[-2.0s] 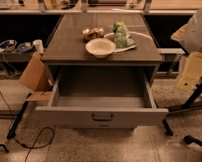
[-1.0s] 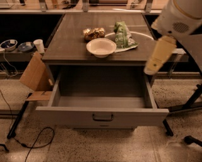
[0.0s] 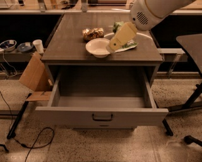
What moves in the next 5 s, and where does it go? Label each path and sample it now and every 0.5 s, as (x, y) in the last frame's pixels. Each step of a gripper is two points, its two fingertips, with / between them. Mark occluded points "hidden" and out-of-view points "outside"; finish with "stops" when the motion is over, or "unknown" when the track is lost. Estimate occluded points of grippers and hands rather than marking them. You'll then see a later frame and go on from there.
robot gripper: (109, 50)/(110, 47) (103, 44)/(104, 43) (101, 42)/(103, 40) (97, 39)/(99, 37) (88, 32)/(90, 31) (81, 23)/(83, 22) (72, 22)/(74, 21) (71, 23)/(73, 22) (69, 26)/(71, 24) (67, 29)/(69, 27) (67, 32)/(69, 29)

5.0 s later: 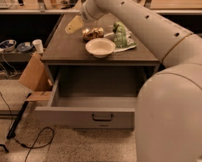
crumpled gold can: (93, 34) (93, 34) (93, 34) (93, 34) (93, 34) (95, 35) (96, 35) (98, 32) (99, 27) (105, 20) (114, 18)
robot gripper: (67, 32)/(69, 29) (67, 34)/(68, 32) (67, 36)/(68, 33) (70, 38)/(71, 36) (73, 40)/(74, 37) (79, 38)/(79, 35) (85, 37)/(85, 34) (86, 33)/(86, 30) (87, 27)/(87, 24) (91, 20)/(92, 17) (99, 16)/(99, 13)

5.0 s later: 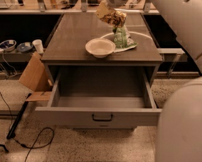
crumpled gold can: (114, 18) (120, 28) (121, 40) (119, 53) (116, 66) (112, 76) (109, 83) (107, 86) (105, 87) stops
robot gripper: (99, 16)/(99, 13) (105, 25)/(105, 21) (106, 35)/(107, 32) (105, 47)/(106, 43) (103, 58)/(105, 55) (100, 68)/(102, 65) (97, 76)/(98, 73) (95, 81)/(96, 77) (92, 83)/(93, 80) (92, 85)/(92, 81) (92, 86)/(93, 82)

